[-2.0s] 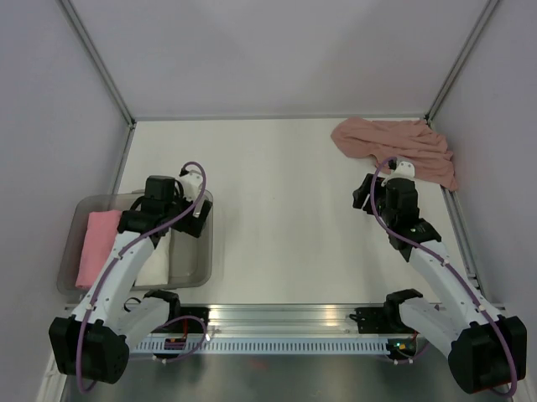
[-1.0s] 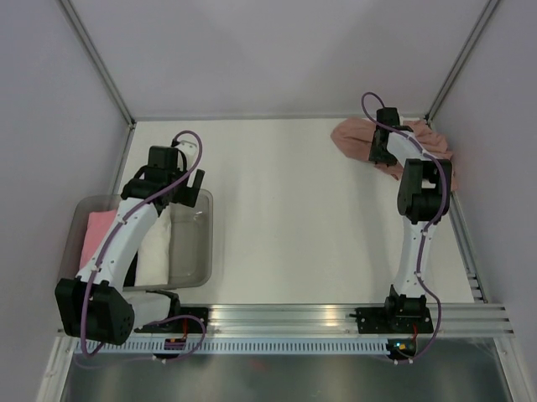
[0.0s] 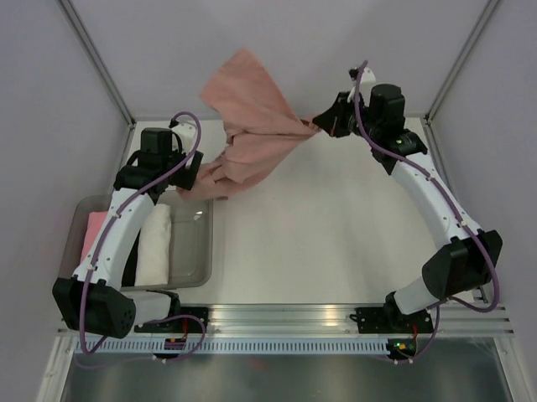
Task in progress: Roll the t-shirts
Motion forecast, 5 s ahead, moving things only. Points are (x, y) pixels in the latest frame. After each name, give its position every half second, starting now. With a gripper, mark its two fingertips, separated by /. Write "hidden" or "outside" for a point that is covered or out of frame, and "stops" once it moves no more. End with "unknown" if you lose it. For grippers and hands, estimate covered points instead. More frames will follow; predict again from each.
dusty pink printed t-shirt: (248, 132) (297, 199) (300, 204) (300, 204) (299, 174) (294, 115) (289, 172) (291, 179) (297, 182) stops
robot's left gripper: (161, 165)/(189, 176) (202, 181)/(220, 195) (253, 201)/(265, 219) (261, 209)/(261, 209) (237, 136)/(237, 136) (221, 120)/(221, 120) (241, 192)/(250, 206) (236, 166)/(249, 175) (236, 164)/(249, 173) (224, 167)/(239, 177) (223, 168)/(237, 177)
robot's right gripper: (317, 120)/(317, 120) (363, 185)/(378, 191) (313, 170)/(328, 170) (305, 186)/(305, 186) (335, 92)/(335, 92) (387, 95)/(387, 95) (379, 212)/(379, 212) (389, 210)/(398, 215) (365, 157)/(367, 157) (324, 145)/(331, 146) (323, 154)/(332, 155)

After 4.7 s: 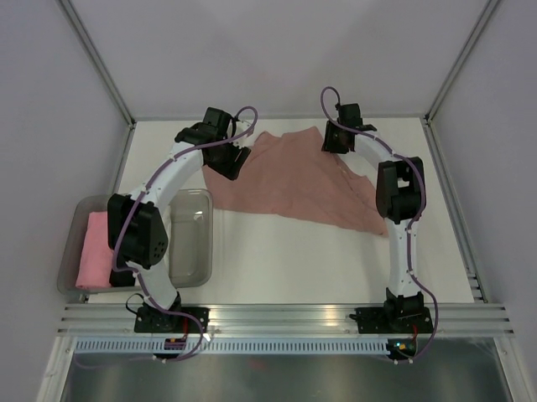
dusty pink printed t-shirt: (297, 182) (298, 181) (299, 181) (296, 183) (281, 193) (284, 198) (287, 198) (287, 198) (287, 185) (300, 175) (323, 180)
robot's left gripper: (223, 168)/(237, 177) (223, 168)/(237, 177) (222, 168)/(237, 177) (222, 168)/(236, 177) (220, 164)/(235, 173) (222, 165)/(237, 174) (223, 165)/(238, 174) (222, 164)/(237, 173) (219, 162)/(234, 172) (217, 131)/(235, 143) (215, 127)/(233, 138)
robot's right gripper: (323, 150)/(331, 151) (325, 154)/(335, 155) (330, 156)/(331, 156) (331, 151)/(331, 151) (292, 221)/(298, 218) (328, 183)/(345, 179) (362, 207)/(379, 194) (355, 209)/(364, 192) (346, 183)/(346, 183) (301, 117)/(301, 117) (348, 111)/(348, 111)

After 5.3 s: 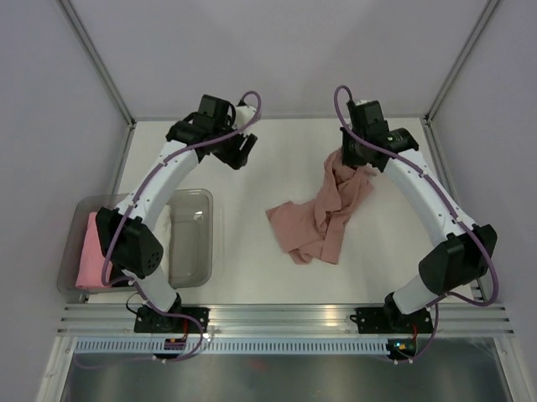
dusty pink printed t-shirt: (322, 209) (325, 209) (323, 204) (317, 208) (316, 208) (317, 208) (320, 205) (321, 132) (328, 174) (324, 190) (324, 192)
robot's left gripper: (233, 152)/(247, 163) (282, 218)/(289, 242) (272, 212)/(272, 212) (263, 173)/(271, 186) (270, 217)/(276, 231) (273, 224)/(276, 231) (271, 223)/(271, 223) (225, 88)/(225, 88) (212, 152)/(212, 152) (227, 192)/(227, 192) (227, 195)/(227, 195)
robot's right gripper: (346, 159)/(346, 159) (360, 174)/(360, 174) (358, 179)/(358, 179) (342, 189)/(342, 189) (340, 191)/(340, 191) (340, 190)/(340, 190) (353, 181)/(353, 181) (414, 88)/(414, 88) (413, 163)/(413, 163) (384, 175)/(394, 182) (387, 212)/(406, 223)

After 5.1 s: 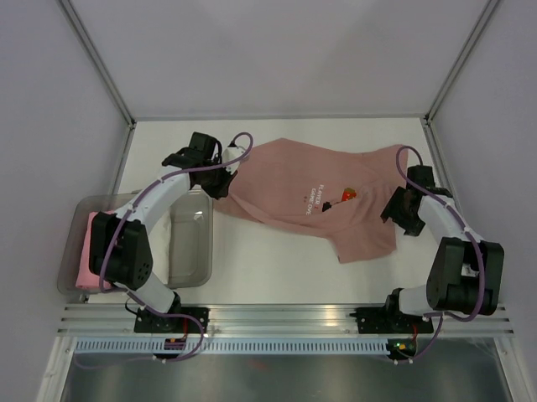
dusty pink printed t-shirt: (324, 192) (324, 191) (342, 143) (326, 142) (311, 104) (343, 74) (327, 164) (326, 167) stops
robot's left gripper: (227, 195)/(227, 195) (226, 190)/(226, 190) (207, 115)/(207, 115) (202, 83)/(202, 83) (199, 48)/(199, 48) (201, 51)/(201, 51) (226, 196)/(226, 196) (221, 209)/(221, 209) (227, 195)/(227, 195) (227, 186)/(227, 186) (229, 182)/(229, 182)
robot's right gripper: (386, 221)/(404, 232) (386, 226)/(386, 226) (461, 101)/(461, 101) (459, 68)/(459, 68) (434, 26)/(434, 26) (468, 35)/(468, 35) (410, 199)/(410, 199) (408, 225)/(408, 225) (404, 210)/(404, 210) (405, 191)/(405, 191) (402, 183)/(402, 183)

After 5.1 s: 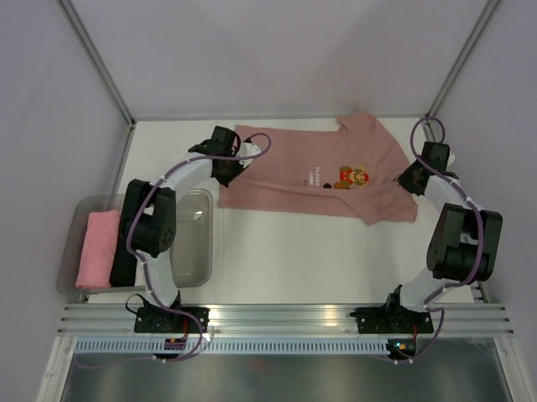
dusty pink printed t-shirt: (323, 170) (323, 168) (323, 168) (324, 170) (325, 175) (327, 180) (327, 186) (326, 191) stops
robot's left gripper: (230, 181)/(230, 181) (227, 182)/(227, 182) (224, 174)/(230, 181) (224, 175)/(231, 186) (227, 199)/(232, 211) (229, 204)/(229, 204) (231, 234)/(231, 234) (232, 214)/(236, 226) (228, 206)/(233, 215) (224, 202)/(229, 209) (224, 205)/(228, 211)
robot's right gripper: (402, 183)/(402, 183) (401, 176)/(401, 176) (397, 173)/(405, 179) (420, 187)/(427, 192) (409, 209)/(415, 214) (421, 216)/(421, 216) (427, 224)/(427, 224) (430, 202)/(441, 209) (354, 208)/(365, 207) (344, 223)/(354, 219) (348, 220)/(353, 218)

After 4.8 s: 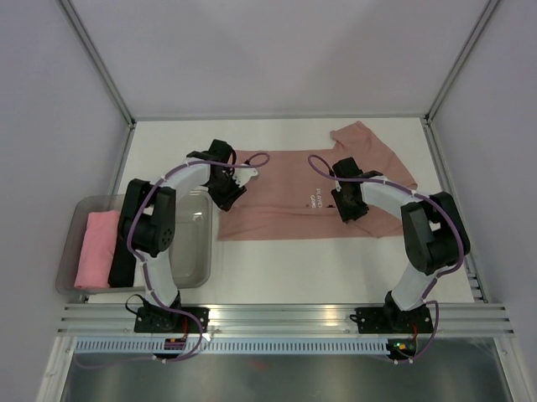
dusty pink printed t-shirt: (326, 191) (326, 191) (326, 191) (326, 191) (326, 191) (326, 191) (326, 191) (328, 192) (332, 197) (333, 203) (333, 210)
robot's left gripper: (224, 203)/(228, 210) (225, 205)/(228, 211) (227, 209)/(228, 210) (227, 210)/(227, 210) (227, 209)/(227, 209) (226, 199)/(229, 204) (232, 229)/(236, 241) (230, 234)/(230, 236) (235, 243)/(235, 243) (231, 255)/(233, 267) (248, 159)/(258, 169)
robot's right gripper: (346, 221)/(354, 218) (349, 216)/(354, 214) (352, 214)/(352, 214) (350, 208)/(350, 208) (346, 208)/(348, 207) (367, 188)/(378, 191) (416, 225)/(425, 235) (422, 227)/(422, 228) (435, 241)/(435, 241) (438, 246)/(444, 260) (433, 154)/(447, 161)

